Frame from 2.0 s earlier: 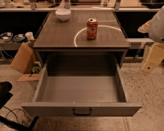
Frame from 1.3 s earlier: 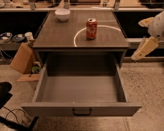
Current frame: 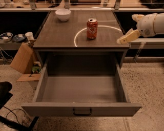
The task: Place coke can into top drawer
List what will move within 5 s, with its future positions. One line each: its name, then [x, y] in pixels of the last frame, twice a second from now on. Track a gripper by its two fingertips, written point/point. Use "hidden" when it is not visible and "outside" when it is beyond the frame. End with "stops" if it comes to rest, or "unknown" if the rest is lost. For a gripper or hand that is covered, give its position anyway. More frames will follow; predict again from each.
red coke can: [92, 29] [92, 29] [92, 29] [92, 29] [92, 29] [92, 29] [91, 29] [91, 29] [92, 32] [93, 35] [91, 47]
robot gripper: [118, 42]/[132, 16] [110, 37]/[124, 16] [103, 34]/[117, 16] [96, 32]/[110, 18] [90, 32]/[102, 19] [85, 30]/[94, 21] [85, 29]/[90, 23] [86, 30]/[90, 24] [87, 33]/[91, 26] [88, 37]/[93, 29] [85, 50]/[91, 41]

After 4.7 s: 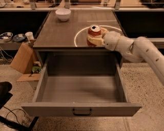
red coke can: [94, 36] [90, 50] [85, 59] [79, 62] [73, 64] [69, 67] [66, 73] [63, 79] [61, 81] [61, 82] [62, 84]
robot gripper: [88, 38]/[94, 30] [84, 53]/[90, 44] [80, 62]/[86, 53] [75, 65]/[79, 55] [69, 68]/[72, 58] [66, 70]/[69, 60] [63, 76]/[65, 66] [59, 83]/[60, 73] [57, 85]/[59, 74] [58, 86]/[59, 74] [59, 90]/[59, 72]

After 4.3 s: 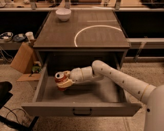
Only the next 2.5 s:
red coke can: [61, 81] [62, 83] [63, 85] stops
robot gripper: [57, 85]/[59, 74] [59, 89]/[59, 72] [60, 92]/[58, 70] [63, 93]/[60, 69] [68, 88]/[65, 64] [77, 74]/[71, 53]

